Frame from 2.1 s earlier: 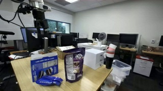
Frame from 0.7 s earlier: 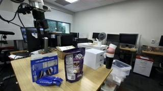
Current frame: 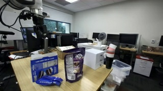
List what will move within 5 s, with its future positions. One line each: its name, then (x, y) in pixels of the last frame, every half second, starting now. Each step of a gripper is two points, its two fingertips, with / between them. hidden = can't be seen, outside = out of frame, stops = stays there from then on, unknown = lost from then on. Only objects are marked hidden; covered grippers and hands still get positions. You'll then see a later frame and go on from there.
black robot gripper: (38, 39)/(45, 38) (37, 43)/(43, 42) (37, 44)/(43, 43) (35, 45)/(41, 45) (34, 48)/(40, 47) (33, 51)/(39, 50) (31, 52)/(37, 51) (31, 55)/(38, 54) (31, 57)/(38, 56) (31, 58)/(38, 57) (31, 59)/(38, 58)

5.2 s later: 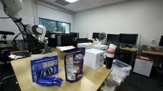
black robot gripper: (31, 59)/(37, 58) (31, 60)/(37, 59) (31, 61)/(36, 60) (32, 62)/(34, 62) (33, 61)/(35, 61) (34, 59)/(35, 58) (34, 53)/(37, 53) (33, 51)/(39, 50) (32, 55)/(40, 54) (31, 58)/(41, 58) (31, 61)/(41, 60)

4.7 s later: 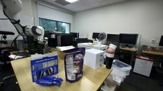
blue snack packet: hidden hidden hidden hidden hidden hidden hidden (38, 53) (38, 50) (37, 54) (32, 65)
black robot gripper: (31, 60)/(41, 59) (31, 61)/(40, 61) (32, 62)/(39, 62) (32, 63)/(38, 62) (34, 61)/(38, 61) (36, 59)/(38, 59) (36, 56)/(38, 56) (36, 52)/(37, 52) (36, 49)/(37, 49) (34, 49)/(36, 48) (34, 48)/(36, 48)

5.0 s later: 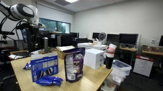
blue snack packet: (32, 65) (32, 65) (32, 65) (32, 65) (32, 65) (32, 65) (33, 65) (34, 61) (35, 54) (36, 47) (37, 42)
black robot gripper: (34, 48)/(36, 48) (31, 53)/(38, 52) (29, 58)/(39, 57) (29, 62)/(40, 62) (31, 64)/(39, 64) (33, 65)/(37, 65) (35, 64)/(36, 64) (35, 59)/(37, 59) (36, 53)/(38, 53) (37, 46)/(39, 45) (38, 41)/(39, 40)

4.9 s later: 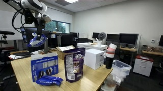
blue snack packet: (37, 41) (38, 47) (38, 52) (40, 54) (42, 56) hidden hidden hidden hidden hidden hidden
black robot gripper: (38, 40)/(39, 39) (38, 46)/(39, 46) (38, 52)/(40, 51) (40, 55)/(42, 54) (41, 56)/(43, 55) (42, 56)/(43, 55) (42, 56)/(44, 56) (42, 56)/(44, 56) (42, 56)/(44, 56) (42, 56)/(45, 55) (42, 54)/(46, 53)

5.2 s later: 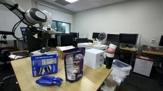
black robot gripper: (42, 53)/(47, 52) (41, 51)/(46, 50) (43, 52)/(47, 52) (40, 57)/(45, 57) (36, 62)/(43, 62) (38, 63)/(43, 64) (40, 64)/(44, 65) (42, 64)/(45, 64) (43, 64)/(47, 63) (45, 64)/(51, 64) (50, 61)/(56, 61)

